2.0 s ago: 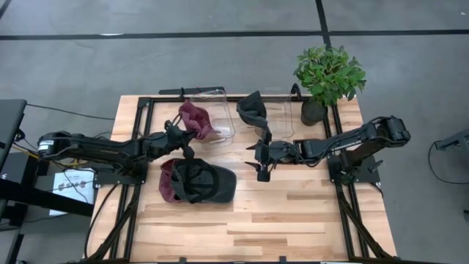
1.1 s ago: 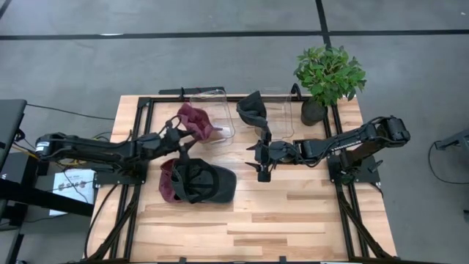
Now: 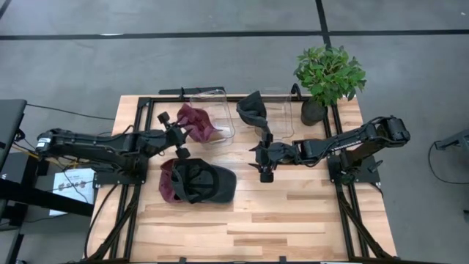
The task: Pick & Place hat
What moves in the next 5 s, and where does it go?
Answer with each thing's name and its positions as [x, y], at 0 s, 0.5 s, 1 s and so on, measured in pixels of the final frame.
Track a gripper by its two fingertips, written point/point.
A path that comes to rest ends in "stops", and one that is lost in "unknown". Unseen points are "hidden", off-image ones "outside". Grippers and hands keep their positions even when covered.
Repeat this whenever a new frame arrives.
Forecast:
robot's left gripper: [191, 124]/[193, 128] [185, 133]/[185, 137] [181, 126]/[182, 130] [179, 124]/[180, 128] [181, 123]/[181, 127] [181, 124]/[182, 127] [182, 123]/[183, 127] [183, 125]/[183, 125] [184, 120]/[184, 120] [184, 113]/[184, 113] [183, 110]/[183, 110]

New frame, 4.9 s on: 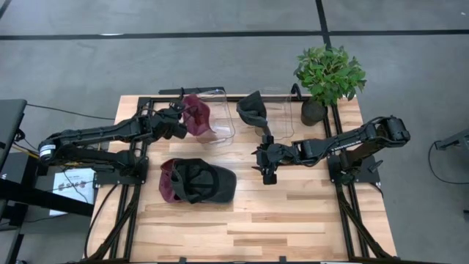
black cap: [203, 181] [203, 181] [203, 181] [203, 181] [203, 181] [203, 181] [203, 181] [207, 185] [223, 180] [242, 195] [232, 207]
robot's left gripper: [183, 110]/[183, 110] [182, 107]/[181, 109] [179, 102]/[177, 106] [183, 106]/[187, 111] [198, 168]/[198, 175] [199, 171]/[199, 177] [202, 176]/[201, 183] [202, 179]/[201, 185] [198, 192]/[195, 199] [198, 192]/[195, 199] [199, 182]/[197, 190]
robot's right gripper: [252, 167]/[252, 155] [252, 167]/[252, 155] [252, 167]/[252, 155] [247, 170]/[247, 158] [248, 171]/[248, 160] [235, 174]/[236, 163] [225, 180]/[226, 171] [226, 178]/[226, 178] [249, 176]/[249, 176] [280, 188]/[280, 188] [268, 197]/[268, 197]

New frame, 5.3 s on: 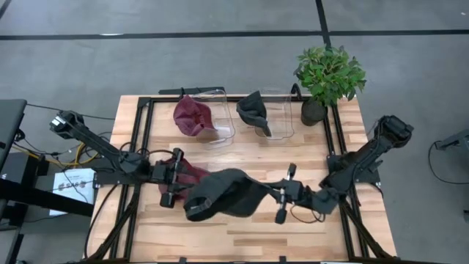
black cap: [225, 194] [225, 161] [224, 154] [220, 153] [227, 145] [229, 148] [232, 151] [234, 153] [229, 155] [224, 158] [224, 159]
robot's left gripper: [200, 177]/[198, 185] [213, 158]/[213, 166] [219, 127]/[222, 134] [220, 113]/[224, 120] [216, 125]/[219, 133] [198, 114]/[203, 120] [194, 111]/[199, 117] [202, 112]/[207, 118] [208, 110]/[213, 116] [205, 98]/[210, 104] [209, 100]/[213, 106]
robot's right gripper: [260, 185]/[260, 185] [252, 157]/[252, 157] [250, 157]/[250, 157] [248, 158]/[248, 158] [255, 148]/[255, 148] [262, 153]/[262, 152] [270, 157]/[270, 157] [262, 151]/[262, 151] [255, 151]/[255, 151] [251, 158]/[251, 158] [250, 158]/[251, 158]

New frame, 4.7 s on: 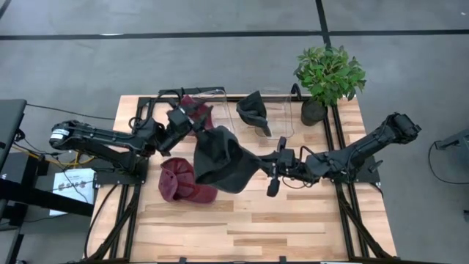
black cap: [224, 160] [226, 156] [230, 154] [234, 165] [235, 180] [229, 192] stops
robot's left gripper: [208, 100]/[213, 105] [205, 98]/[210, 104] [184, 90]/[191, 95] [183, 109]/[189, 115] [178, 119]/[184, 124] [193, 159]/[195, 165] [191, 192]/[191, 199] [193, 172]/[194, 180] [192, 185]/[191, 193] stops
robot's right gripper: [250, 160]/[250, 160] [252, 155]/[252, 155] [258, 149]/[258, 149] [262, 168]/[262, 168] [257, 177]/[257, 177] [254, 180]/[254, 180] stops

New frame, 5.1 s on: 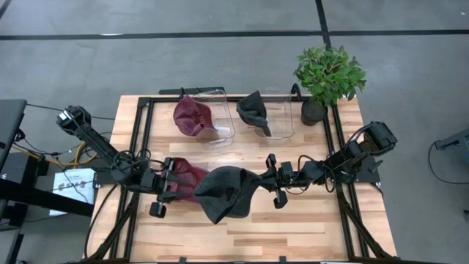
black cap: [227, 194] [227, 194] [227, 194] [226, 197] [226, 197] [226, 198] [224, 198] [224, 196] [224, 194] [222, 188] [216, 178]
robot's left gripper: [190, 185]/[189, 193] [194, 182]/[193, 190] [200, 177]/[199, 185] [200, 182]/[200, 190] [201, 184]/[201, 192] [203, 176]/[203, 184] [204, 183]/[202, 192] [205, 184]/[203, 192] [207, 179]/[207, 182] [208, 171]/[208, 172] [210, 167]/[210, 167]
robot's right gripper: [251, 180]/[251, 180] [251, 180]/[251, 180] [251, 181]/[251, 181] [249, 183]/[249, 183] [248, 183]/[248, 183] [247, 184]/[247, 184] [246, 182]/[246, 182] [246, 182]/[246, 182] [246, 182]/[246, 181] [246, 179]/[246, 176] [246, 171]/[249, 162]

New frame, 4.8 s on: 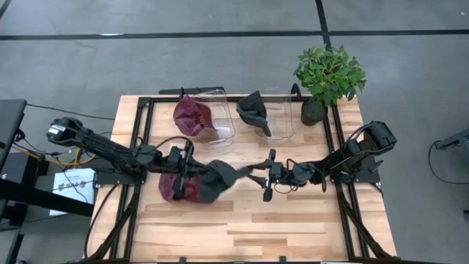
black cap: [218, 180] [213, 175] [231, 145] [250, 115] [263, 94] [268, 90] [269, 92] [270, 95] [271, 98] [269, 102] [267, 105]
robot's left gripper: [210, 169]/[210, 169] [211, 165]/[211, 165] [223, 138]/[223, 138] [252, 102]/[252, 102] [264, 77]/[264, 77] [268, 71]/[268, 72] [271, 73]/[271, 73] [273, 77]/[273, 77] [275, 82]/[275, 82] [274, 85]/[274, 86] [268, 93]/[268, 93]
robot's right gripper: [246, 175]/[247, 167] [253, 174]/[255, 165] [273, 181]/[273, 175] [279, 183]/[279, 183] [282, 188]/[282, 188] stops

